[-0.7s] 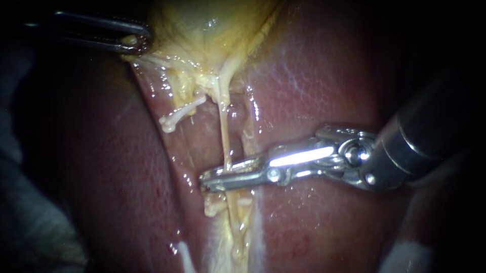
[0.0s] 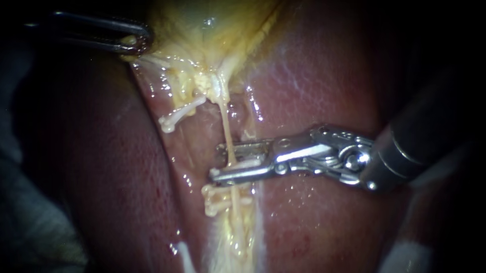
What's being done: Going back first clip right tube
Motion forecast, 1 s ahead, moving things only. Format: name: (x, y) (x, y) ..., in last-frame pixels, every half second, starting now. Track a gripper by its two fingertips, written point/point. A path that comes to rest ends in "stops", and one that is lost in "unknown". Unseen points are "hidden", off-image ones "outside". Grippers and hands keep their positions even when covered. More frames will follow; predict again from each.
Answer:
white surgical clip: (236, 166) (246, 166) (235, 169)
right gripper: (219, 149)/(213, 180) (250, 133)/(249, 178) (288, 119)/(288, 169)

